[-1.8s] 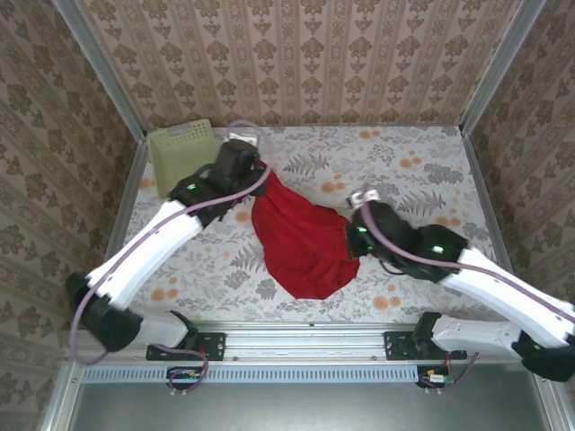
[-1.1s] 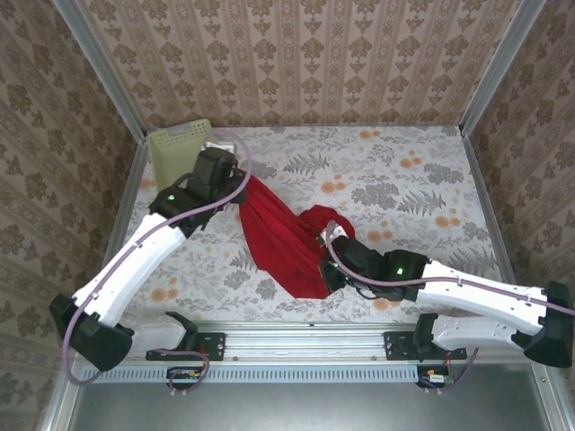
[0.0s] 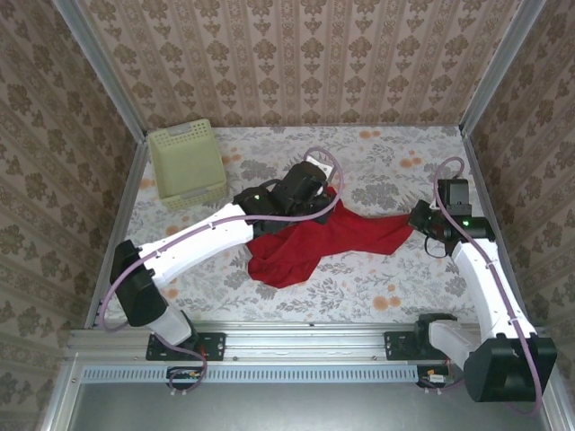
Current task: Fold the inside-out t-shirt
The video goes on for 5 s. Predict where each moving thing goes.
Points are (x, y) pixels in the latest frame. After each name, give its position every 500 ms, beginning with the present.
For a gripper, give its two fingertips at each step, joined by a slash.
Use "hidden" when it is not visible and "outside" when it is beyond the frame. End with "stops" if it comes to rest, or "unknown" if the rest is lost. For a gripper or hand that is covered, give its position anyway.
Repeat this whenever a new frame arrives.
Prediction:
red t-shirt: (316, 236) (316, 239) (316, 236) (315, 234) (310, 234) (302, 237) (294, 241) (291, 247) stops
robot's left gripper: (323, 198)/(330, 200) (250, 203)/(273, 204) (238, 230)/(257, 230) (251, 228)/(251, 228) (234, 187)/(234, 187) (251, 262)/(262, 262) (260, 246)/(272, 248) (253, 287)/(253, 287) (256, 255)/(275, 259) (268, 257)/(280, 263) (272, 248)/(272, 248)
robot's right gripper: (416, 217)/(417, 217) (371, 217)/(393, 220) (299, 240)/(320, 234) (298, 229)/(298, 229) (349, 187)/(350, 187) (364, 260)/(365, 260) (364, 272)/(365, 272) (365, 275)/(369, 276) (348, 254)/(367, 254) (354, 250)/(376, 252) (338, 255)/(355, 255)

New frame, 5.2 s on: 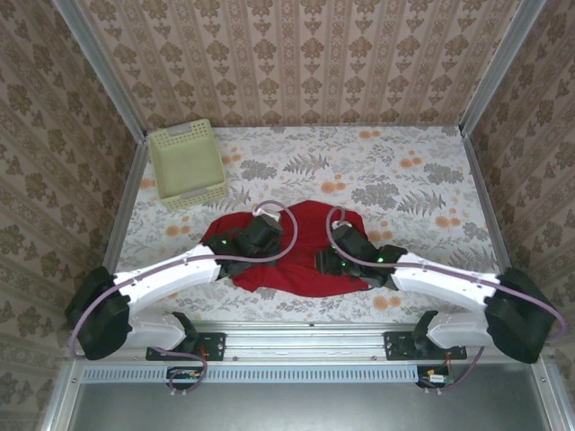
robot's left gripper: (270, 244)/(270, 244) (266, 239)/(266, 239) (265, 240)/(265, 240) (258, 240)/(258, 240) (252, 244)/(252, 244) (264, 246)/(265, 246) (267, 251)/(267, 251) (261, 245)/(261, 245) (273, 255)/(284, 258) (281, 261)/(296, 266) (290, 273)/(290, 273)
robot's right gripper: (320, 259)/(334, 258) (289, 252)/(303, 250) (286, 242)/(292, 242) (292, 242)/(292, 242) (305, 249)/(305, 249) (326, 271)/(335, 269) (295, 254)/(308, 253) (317, 257)/(318, 257) (341, 283)/(351, 281) (322, 271)/(339, 267) (329, 258)/(330, 258)

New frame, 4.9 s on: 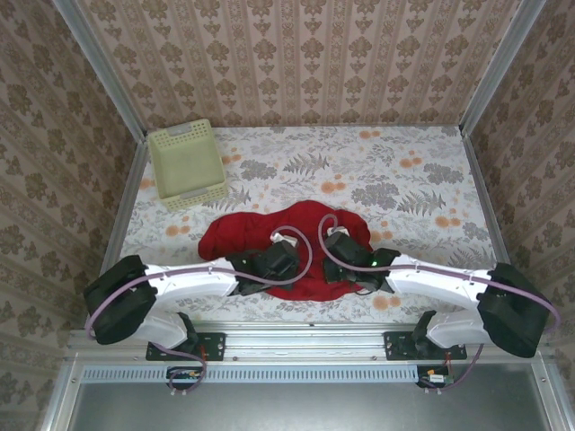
robot's left gripper: (290, 271)/(290, 271) (287, 281)/(287, 281) (293, 283)/(293, 283) (299, 287)/(299, 287) (303, 288)/(303, 288) (303, 288)/(303, 288) (303, 287)/(303, 287) (300, 284)/(300, 284) (293, 258)/(293, 258) (300, 265)/(311, 275) (309, 261)/(321, 270)
robot's right gripper: (327, 264)/(328, 264) (348, 246)/(349, 246) (337, 260)/(352, 260) (343, 277)/(354, 277) (337, 277)/(348, 275) (328, 275)/(338, 272) (327, 273)/(341, 268) (334, 269)/(334, 269) (342, 268)/(343, 268) (335, 279)/(336, 279) (350, 296)/(351, 296)

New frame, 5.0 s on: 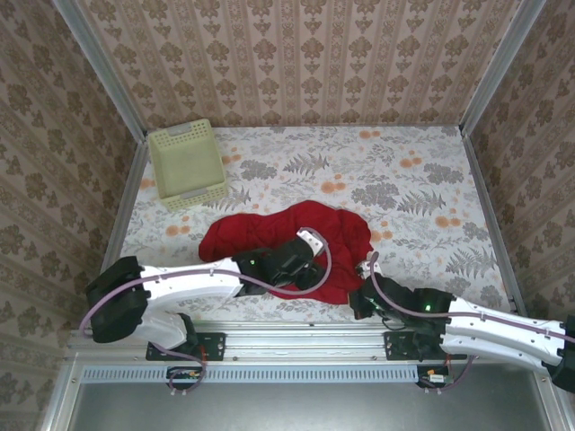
red t-shirt: (292, 251) (293, 252) (293, 252) (293, 252) (293, 252) (293, 252) (292, 248) (292, 243) (291, 239) stops
robot's left gripper: (309, 261)/(321, 270) (309, 266)/(316, 271) (304, 271)/(310, 274) (292, 265)/(302, 268) (273, 259)/(285, 260) (273, 258)/(284, 260) (272, 258)/(284, 260) (265, 249)/(277, 249) (269, 232)/(282, 233) (246, 246)/(264, 249) (278, 250)/(297, 253)
robot's right gripper: (350, 296)/(351, 296) (350, 296)/(359, 294) (331, 287)/(344, 284) (327, 281)/(342, 277) (350, 276)/(354, 275) (341, 278)/(350, 276) (341, 278)/(342, 278) (358, 270)/(359, 270) (352, 256)/(353, 256) (292, 228)/(299, 226) (329, 226)/(345, 224)

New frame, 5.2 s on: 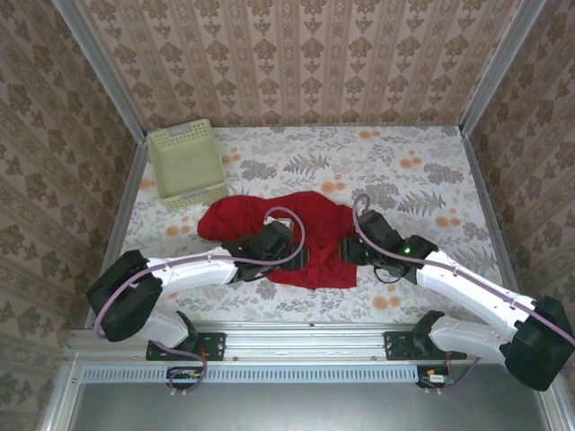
red t-shirt: (289, 237) (289, 237) (289, 237) (289, 237) (289, 237) (289, 237) (290, 237) (299, 233) (325, 220) (313, 240) (312, 243)
robot's left gripper: (284, 253)/(303, 254) (296, 250)/(305, 249) (304, 243)/(304, 243) (296, 237)/(296, 237) (284, 235)/(284, 235) (278, 234)/(278, 234) (276, 235)/(276, 235) (262, 202)/(262, 202) (227, 161)/(227, 161) (224, 204)/(224, 204) (220, 218)/(220, 218)
robot's right gripper: (345, 248)/(361, 246) (351, 255)/(368, 254) (348, 250)/(361, 252) (335, 239)/(342, 240) (337, 235)/(346, 236) (337, 241)/(349, 242) (339, 249)/(346, 249) (356, 217)/(357, 217) (404, 183)/(405, 183) (341, 204)/(354, 203) (362, 212)/(379, 214)

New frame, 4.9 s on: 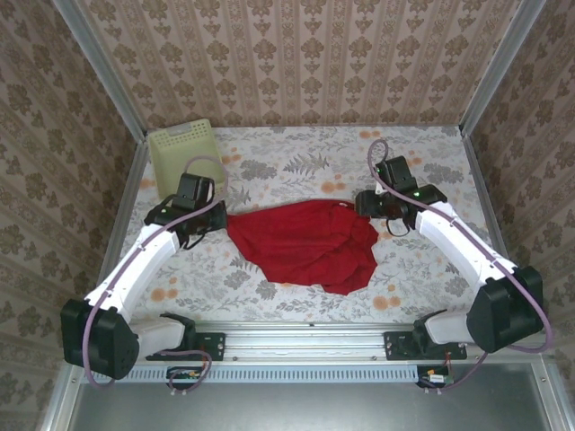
red t-shirt: (312, 243) (312, 243) (312, 223) (310, 225) (307, 239) (305, 244) (304, 244) (307, 241) (282, 191) (249, 164) (242, 187)
robot's left gripper: (220, 217)/(220, 217) (218, 215)/(218, 215) (178, 183)/(178, 183) (163, 193)/(163, 193) (180, 199)/(180, 199) (182, 227)/(182, 227) (178, 229)/(178, 229) (165, 225)/(165, 225) (131, 153)/(131, 153) (100, 134)/(100, 134) (141, 160)/(141, 160)
robot's right gripper: (360, 205)/(376, 205) (358, 223)/(367, 224) (424, 178)/(425, 178) (461, 194)/(462, 195) (419, 217)/(440, 225) (369, 223)/(392, 225) (367, 218)/(371, 218) (408, 196)/(408, 196) (407, 128)/(408, 129) (382, 49)/(382, 49) (340, 96)/(340, 96)

